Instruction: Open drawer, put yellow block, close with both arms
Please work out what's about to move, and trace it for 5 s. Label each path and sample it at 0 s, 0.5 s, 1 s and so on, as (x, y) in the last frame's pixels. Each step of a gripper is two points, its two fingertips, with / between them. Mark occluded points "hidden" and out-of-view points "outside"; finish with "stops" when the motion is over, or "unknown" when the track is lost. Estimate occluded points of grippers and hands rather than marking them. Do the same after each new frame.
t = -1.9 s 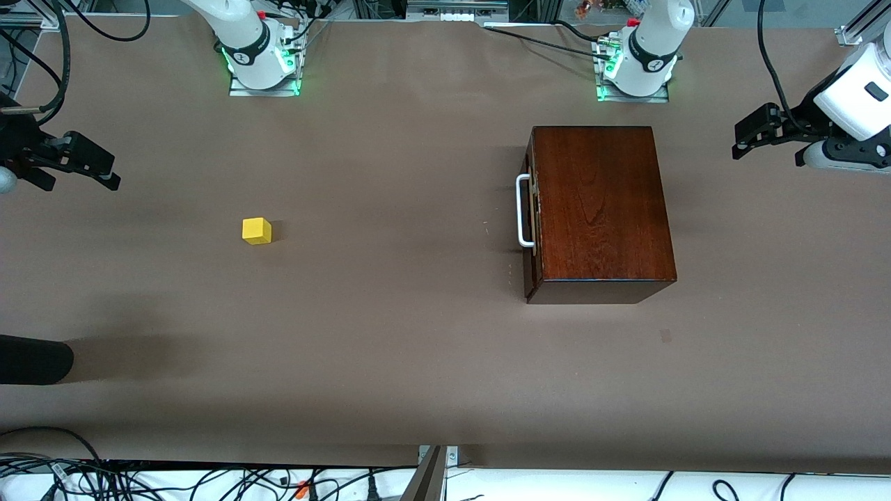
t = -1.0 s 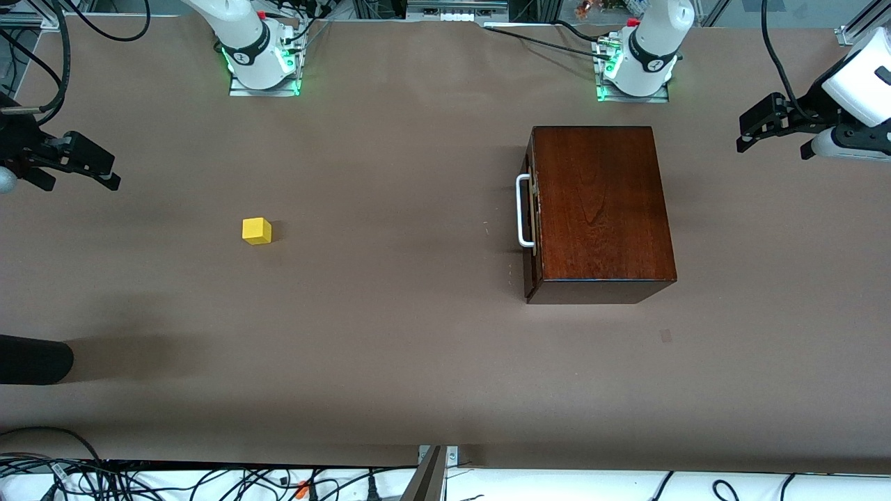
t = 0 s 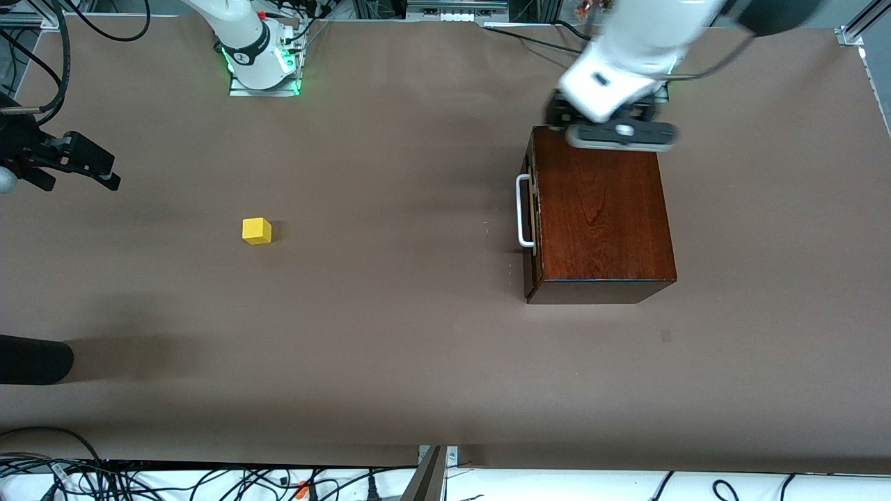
robot's left gripper: (555, 133)/(609, 136) (471, 128)/(520, 125) (473, 182)/(517, 179) (474, 203)/(513, 201) (484, 207)/(521, 206) (487, 211)/(524, 211) (487, 212)/(525, 213) (485, 214)/(522, 214) (483, 214)/(520, 213) (480, 214)/(517, 213) (469, 211)/(507, 210)
robot's right gripper: (55, 185)/(114, 185) (53, 185)/(113, 185) (52, 185)/(111, 185) (51, 185)/(111, 185) (51, 185)/(111, 185) (50, 185)/(110, 186) (51, 186)/(110, 186) (63, 196)/(121, 197) (74, 203)/(131, 204) stops

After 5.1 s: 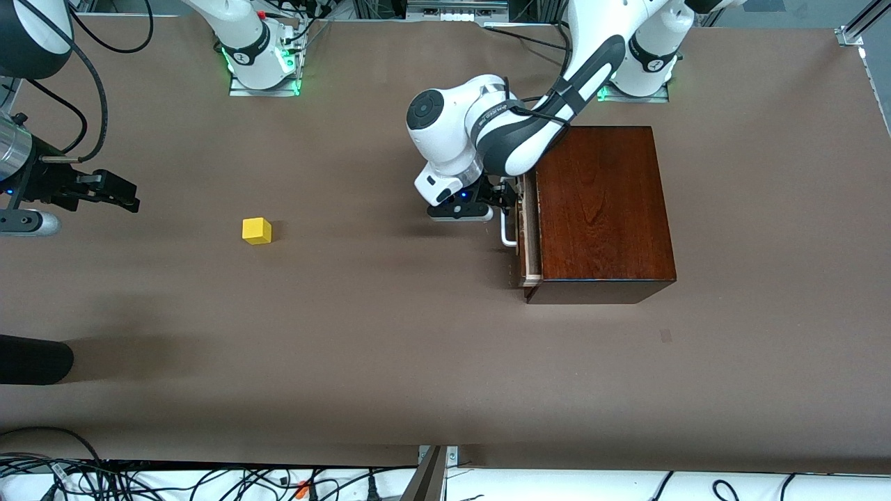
wooden drawer with white handle: (568, 210) (560, 210) (552, 210) (545, 210) (533, 210) (525, 210) stops
robot's left gripper: (468, 211)/(505, 211) (460, 212)/(497, 211) (451, 211)/(488, 210) (443, 211)/(480, 210) (431, 211)/(468, 210) (423, 210)/(461, 209) (420, 211)/(458, 209) (401, 197)/(441, 196) (414, 180)/(460, 179) (541, 158)/(598, 157) (631, 156)/(690, 155)
robot's right gripper: (78, 205)/(134, 207) (78, 206)/(134, 207) (76, 206)/(132, 208) (73, 207)/(129, 209) (72, 208)/(127, 211) (71, 211)/(127, 213) (79, 213)/(133, 214) (98, 215)/(150, 211) (112, 222)/(162, 219) (153, 242)/(198, 239) (189, 248)/(229, 245)

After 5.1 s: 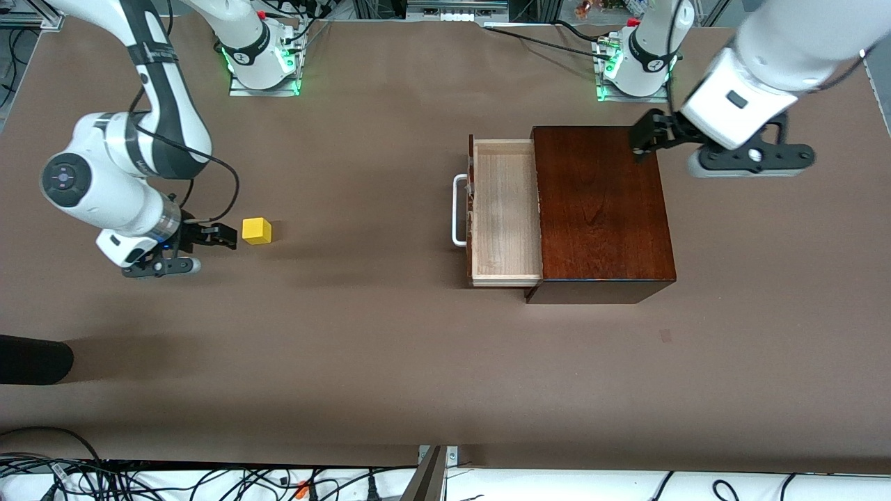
yellow block: (256, 231) (256, 231) (256, 231) (256, 231) (256, 231) (256, 231) (261, 231) (275, 232) (353, 203) (433, 173) (489, 166)
robot's left gripper: (639, 156)/(698, 156) (709, 156)/(767, 160) (711, 164)/(768, 167) (719, 164)/(776, 170) (719, 161)/(776, 168) (724, 158)/(782, 166) stops
robot's right gripper: (193, 249)/(233, 245) (215, 243)/(253, 239) (227, 240)/(263, 235) (236, 240)/(269, 235) (243, 238)/(267, 235) (245, 235)/(267, 232) (244, 238)/(264, 235) (259, 236)/(283, 233) (342, 210)/(367, 210) (420, 182)/(446, 183) (474, 167)/(499, 166)

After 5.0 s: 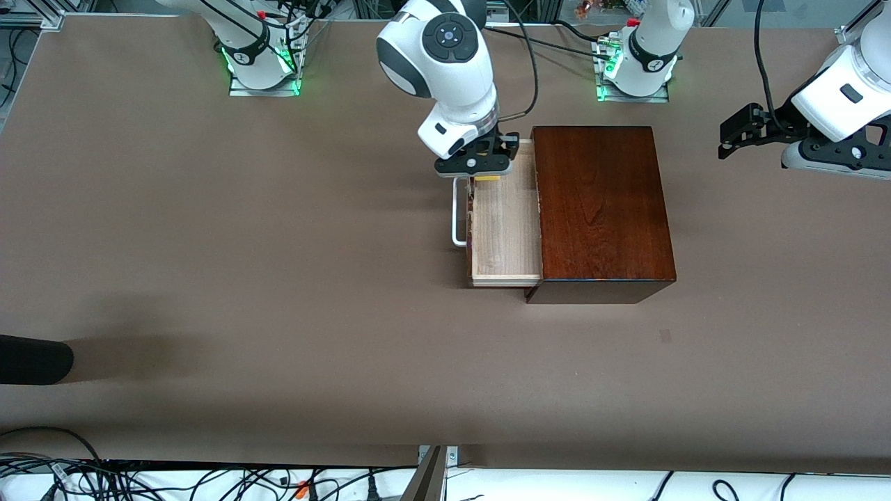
yellow block: (489, 166) (501, 185) (500, 190) (499, 195) stops
robot's left gripper: (723, 153)/(781, 162) (723, 153)/(781, 161) (723, 153)/(781, 161) (723, 153)/(781, 161) (723, 153)/(781, 161) (723, 153)/(781, 161) (724, 152)/(783, 160) (724, 152)/(783, 160) (723, 152)/(782, 160) (710, 147)/(769, 158) (680, 137)/(739, 152)
robot's right gripper: (474, 167)/(499, 166) (489, 186)/(514, 185) (489, 193)/(513, 192) (489, 194)/(513, 193) (487, 197)/(511, 197) (485, 199)/(509, 198) (480, 198)/(520, 197) (477, 186)/(521, 184) (422, 197)/(471, 201) (324, 196)/(374, 205) (196, 163)/(249, 169)

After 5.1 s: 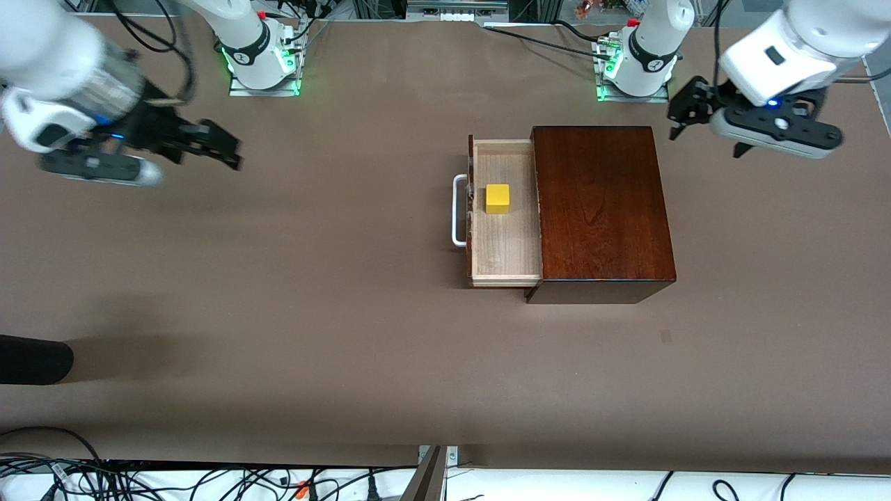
yellow block: (497, 198) (497, 198) (497, 198) (497, 198) (497, 198) (497, 198) (497, 198) (497, 198) (503, 199) (520, 200) (539, 200)
wooden drawer with white handle: (521, 210) (521, 210) (521, 210) (521, 210) (521, 210) (521, 210) (521, 210) (521, 210) (526, 210) (545, 210) (565, 210)
robot's left gripper: (672, 134)/(732, 151) (596, 119)/(649, 147) (542, 106)/(579, 148) (468, 127)/(481, 171) (436, 152)/(434, 191) (444, 174)/(437, 210) (451, 182)/(445, 218) (463, 189)/(459, 225) (468, 191)/(465, 228) (486, 192)/(484, 230) (508, 199)/(509, 237)
robot's right gripper: (178, 158)/(231, 164) (114, 160)/(167, 167) (95, 164)/(148, 172) (96, 166)/(150, 173) (86, 172)/(141, 175) (78, 179)/(133, 179) (80, 181)/(136, 180) stops

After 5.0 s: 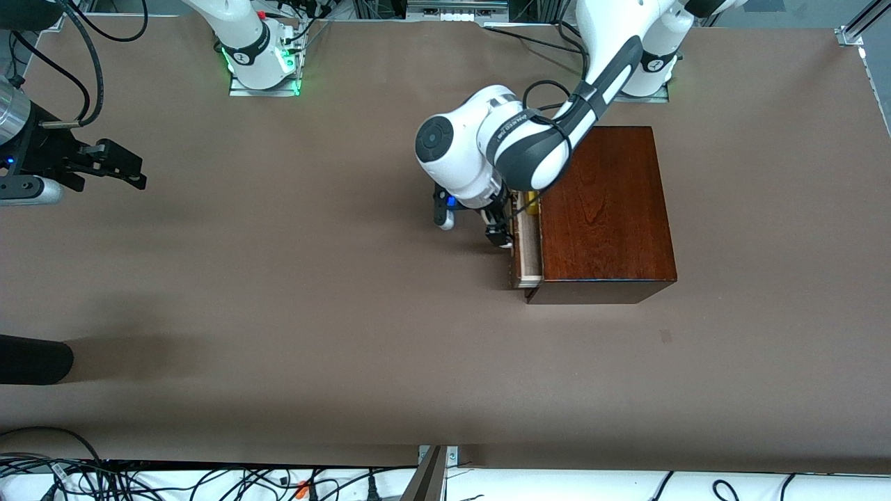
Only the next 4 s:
robot's left gripper: (508, 199)/(509, 237) (522, 206)/(524, 244) (529, 207)/(532, 246) (523, 207)/(527, 246) (489, 183)/(515, 219) (586, 145)/(639, 172) (682, 123)/(744, 139) (708, 144)/(770, 155) (740, 148)/(801, 157)

